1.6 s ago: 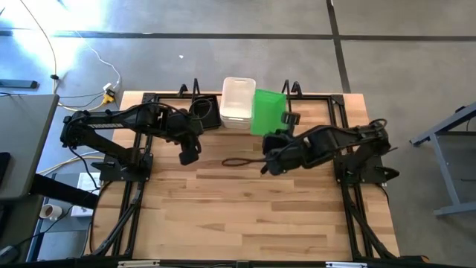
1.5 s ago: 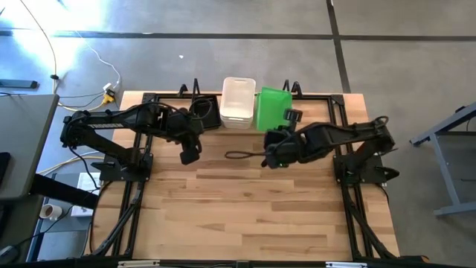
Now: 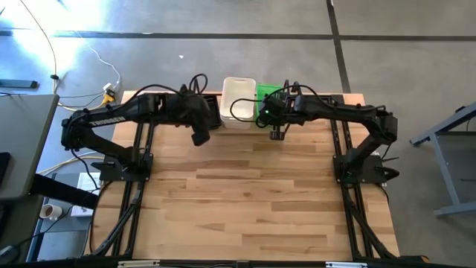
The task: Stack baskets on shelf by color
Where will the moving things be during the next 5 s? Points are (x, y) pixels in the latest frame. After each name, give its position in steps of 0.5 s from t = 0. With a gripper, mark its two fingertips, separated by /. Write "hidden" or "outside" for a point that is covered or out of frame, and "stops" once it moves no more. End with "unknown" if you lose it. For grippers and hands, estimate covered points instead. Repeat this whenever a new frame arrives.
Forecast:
robot's right gripper: (271, 116)/(271, 116) (272, 118)/(272, 118) (275, 116)/(275, 116) (275, 118)/(275, 114) (259, 115)/(261, 110) (243, 117)/(245, 113) (249, 119)/(251, 115) (252, 116)/(254, 113) (248, 112)/(250, 109) (245, 112)/(245, 112) (250, 115)/(250, 115)

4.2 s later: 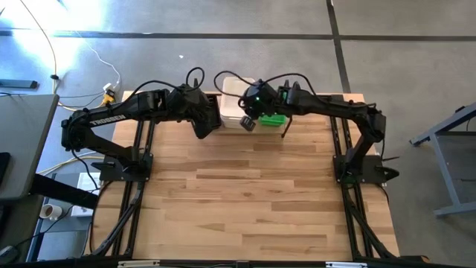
robot's left gripper: (210, 109)/(212, 112) (210, 109)/(212, 112) (210, 109)/(212, 112) (210, 109)/(212, 112) (210, 109)/(212, 112) (204, 124)/(205, 127) (187, 104)/(190, 107) (178, 94)/(181, 95) (180, 89)/(183, 89) (189, 97)/(191, 96) (188, 101)/(190, 101)
robot's right gripper: (243, 109)/(244, 107) (246, 115)/(246, 115) (252, 116)/(252, 116) (254, 116)/(254, 116) (252, 120)/(252, 120) (250, 112)/(250, 112) stops

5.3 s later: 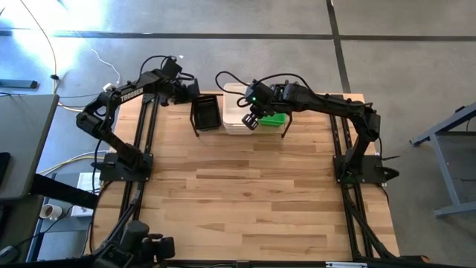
robot's left gripper: (190, 102)/(191, 102) (194, 100)/(194, 100) (198, 101)/(198, 101) (195, 97)/(196, 97) (187, 88)/(187, 89) (185, 94)/(185, 94) (186, 99)/(186, 99) stops
robot's right gripper: (253, 108)/(253, 108) (253, 108)/(253, 108) (253, 108)/(253, 108) (252, 109)/(252, 109) (263, 113)/(263, 113) (269, 114)/(269, 114) (267, 116)/(267, 116) (263, 115)/(263, 115) (264, 116)/(264, 116) (264, 121)/(264, 121) (264, 124)/(264, 124)

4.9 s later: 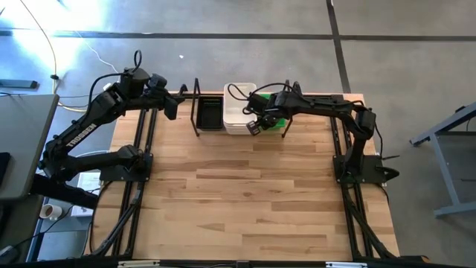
robot's left gripper: (185, 99)/(185, 99) (185, 99)/(185, 99) (182, 106)/(182, 106) (181, 122)/(181, 123) (179, 132)/(179, 132) (187, 136)/(187, 136) stops
robot's right gripper: (263, 124)/(263, 124) (263, 123)/(263, 123) (264, 121)/(264, 121) (265, 116)/(265, 116) (259, 116)/(259, 116) (279, 105)/(279, 105) (301, 119)/(301, 119) (306, 145)/(306, 145) (302, 160)/(302, 160) stops

